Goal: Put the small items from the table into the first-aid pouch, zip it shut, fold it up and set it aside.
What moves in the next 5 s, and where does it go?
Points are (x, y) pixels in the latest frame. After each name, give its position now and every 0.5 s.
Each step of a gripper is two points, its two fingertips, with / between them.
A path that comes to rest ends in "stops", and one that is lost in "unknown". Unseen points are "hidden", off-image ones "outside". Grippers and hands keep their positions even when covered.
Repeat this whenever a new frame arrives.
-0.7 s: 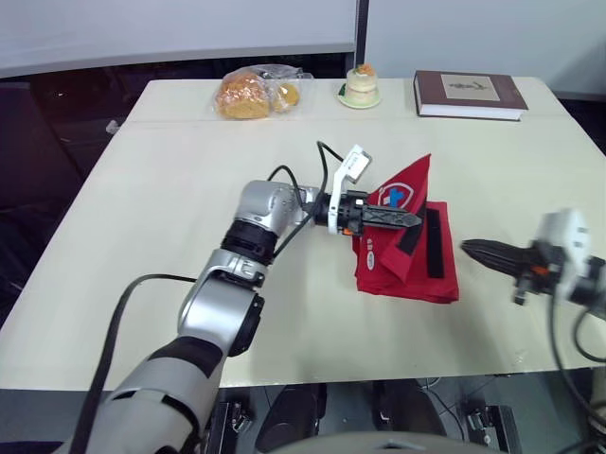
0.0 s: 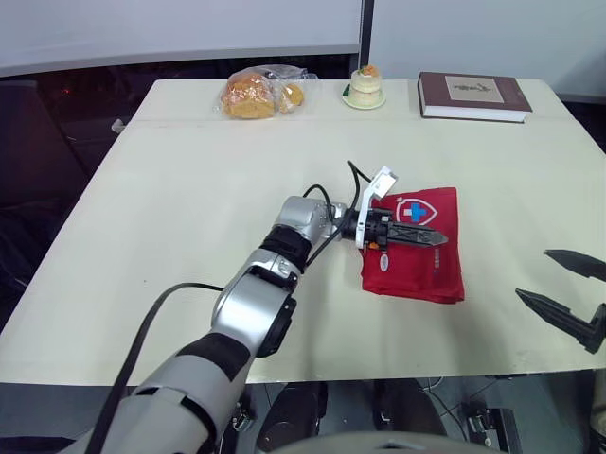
red first-aid pouch: (413, 246) (414, 247) (416, 247) (416, 248) (415, 248) (412, 248) (412, 245) (412, 243) (412, 244) (412, 245) (434, 219)
left gripper: (445, 241)/(448, 238) (449, 251)/(451, 251) (453, 262)/(454, 264) (449, 284)/(450, 287) (473, 238)/(473, 241) (469, 208)/(469, 211) (434, 199)/(436, 202) (398, 192)/(401, 203) (360, 196)/(363, 222) (323, 200)/(326, 241) (320, 181)/(327, 225)
right gripper: (544, 252)/(515, 289) (543, 254)/(514, 291) (543, 257)/(512, 293) (542, 259)/(511, 295) (541, 259)/(509, 295) (542, 258)/(510, 294) (544, 258)/(512, 294) (529, 255)/(499, 286) (503, 250)/(477, 271) (477, 245)/(455, 257) (476, 221)/(462, 227)

